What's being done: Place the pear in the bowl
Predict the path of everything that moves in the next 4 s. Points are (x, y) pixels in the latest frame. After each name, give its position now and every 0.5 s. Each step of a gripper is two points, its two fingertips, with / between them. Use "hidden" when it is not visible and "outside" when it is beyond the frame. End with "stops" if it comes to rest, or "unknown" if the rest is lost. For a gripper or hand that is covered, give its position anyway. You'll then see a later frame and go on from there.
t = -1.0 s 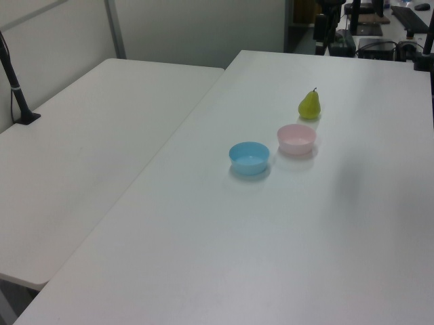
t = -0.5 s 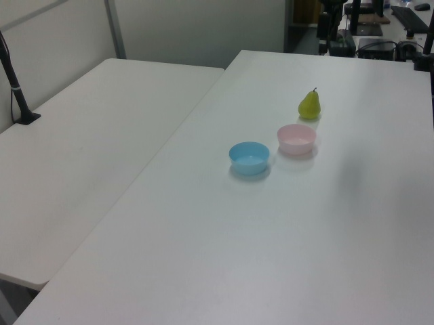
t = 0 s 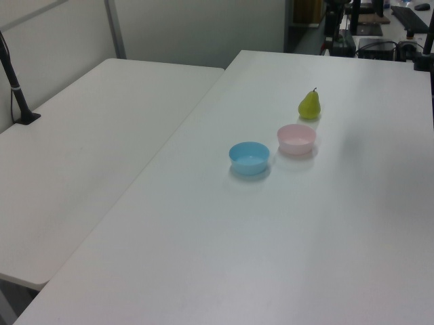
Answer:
green pear: (309, 106) (309, 106) (309, 106) (309, 106) (308, 104) (311, 96) (305, 110) (297, 127) (294, 134)
gripper: (335, 36)/(329, 47) (323, 64)/(317, 76) (319, 87)/(314, 100) (316, 97)/(313, 108) (315, 97)/(312, 107) (318, 88)/(315, 98) (312, 98)/(309, 109) (303, 118)/(299, 130) (300, 119)/(294, 134)

